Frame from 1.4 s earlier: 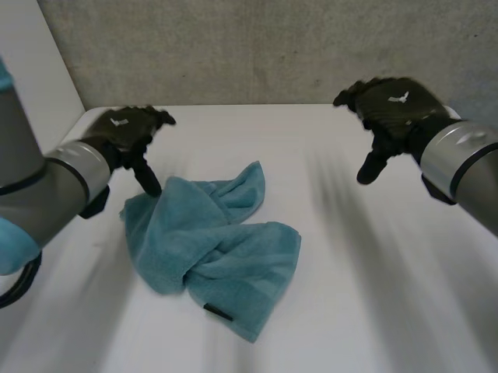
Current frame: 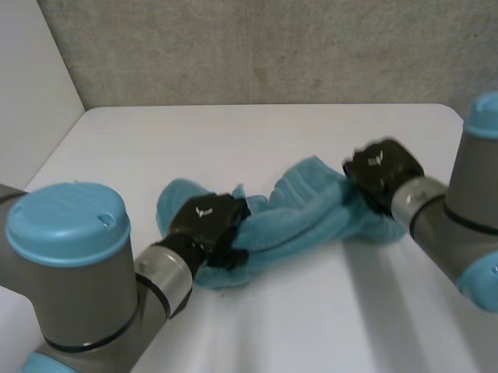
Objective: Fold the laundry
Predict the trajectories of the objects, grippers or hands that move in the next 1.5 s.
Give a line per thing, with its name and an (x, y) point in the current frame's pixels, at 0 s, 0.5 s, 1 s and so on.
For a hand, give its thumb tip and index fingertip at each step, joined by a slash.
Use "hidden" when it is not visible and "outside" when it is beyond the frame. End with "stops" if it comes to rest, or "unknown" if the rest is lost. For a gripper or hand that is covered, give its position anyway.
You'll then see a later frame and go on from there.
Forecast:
teal towel: (276, 222) (279, 238) (285, 242) (284, 235)
left robot hand: (245, 256)/(248, 214) (218, 213)/(248, 156) (213, 215)/(242, 175) (220, 194)/(239, 166)
right robot hand: (363, 200)/(346, 173) (356, 250)/(341, 234) (353, 264)/(338, 251) (357, 216)/(339, 198)

